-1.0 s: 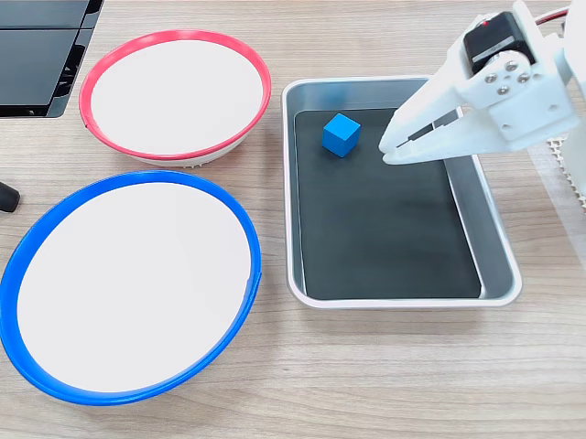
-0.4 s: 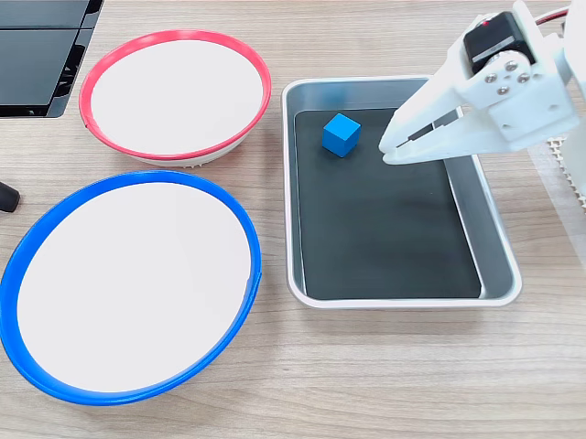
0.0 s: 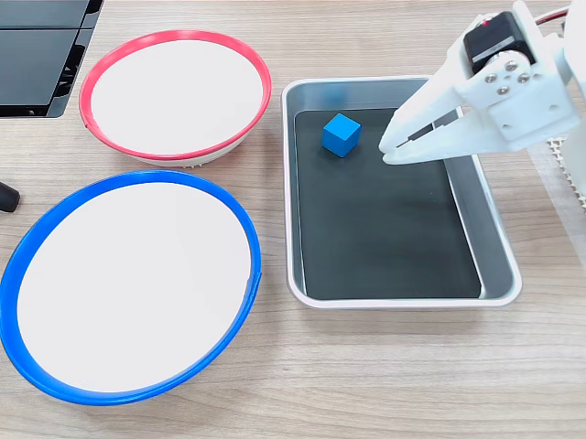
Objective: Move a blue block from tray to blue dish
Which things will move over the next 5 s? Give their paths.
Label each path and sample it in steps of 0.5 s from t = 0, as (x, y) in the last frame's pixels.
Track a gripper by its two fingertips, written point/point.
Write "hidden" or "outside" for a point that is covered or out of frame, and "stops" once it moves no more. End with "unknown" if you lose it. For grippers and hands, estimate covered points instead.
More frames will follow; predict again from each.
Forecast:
blue block: (342, 135) (342, 135) (342, 135) (342, 135) (342, 135) (342, 135) (342, 135) (352, 121) (377, 87) (392, 66) hidden
white robot gripper: (381, 148)/(385, 160) (381, 150)/(385, 162) (409, 48)/(413, 59) (367, 15)/(369, 28) (333, 95)/(365, 141) (325, 96)/(363, 138) (320, 107)/(361, 146) (332, 104)/(363, 143) (365, 67)/(371, 110) (385, 46)/(375, 90) outside

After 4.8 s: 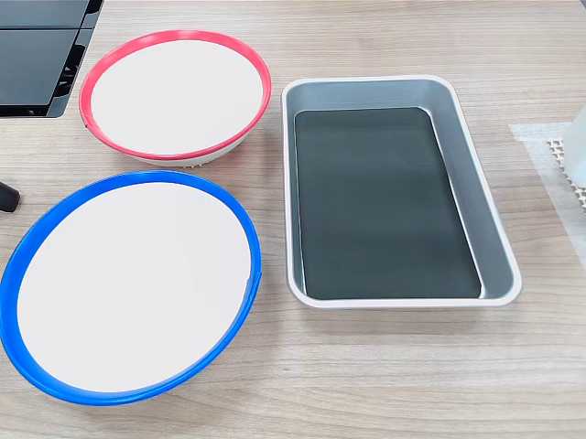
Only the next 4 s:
blue block: hidden (9, 31) (98, 197) (149, 295) stops
white robot gripper: outside (27, 7)/(42, 48) (114, 181)/(99, 205) (162, 258)/(80, 269) (156, 217)/(0, 222) (381, 58)/(382, 72) (376, 105)/(378, 118) (376, 142)/(380, 153) (380, 146)/(385, 158)

